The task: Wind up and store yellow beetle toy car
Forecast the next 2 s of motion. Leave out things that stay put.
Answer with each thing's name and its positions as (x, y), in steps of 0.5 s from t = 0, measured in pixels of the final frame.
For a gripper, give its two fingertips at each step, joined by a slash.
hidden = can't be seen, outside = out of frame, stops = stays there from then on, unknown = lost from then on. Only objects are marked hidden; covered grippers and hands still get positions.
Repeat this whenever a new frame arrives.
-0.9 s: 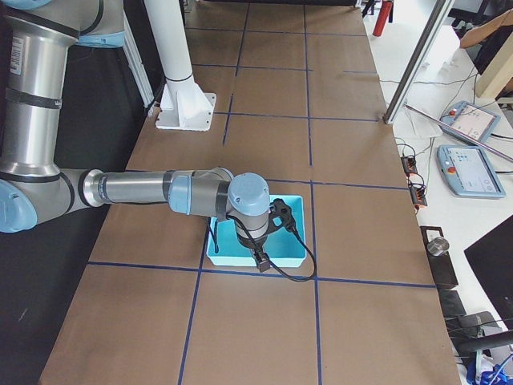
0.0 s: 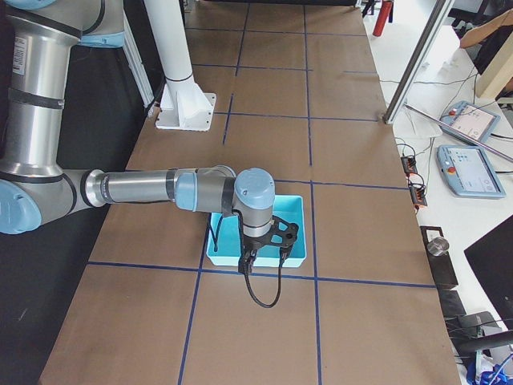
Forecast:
robot's right gripper: (260, 243)/(249, 270) (263, 240)/(252, 267) (262, 243)/(252, 270) (269, 239)/(261, 265) (269, 238)/(261, 264)

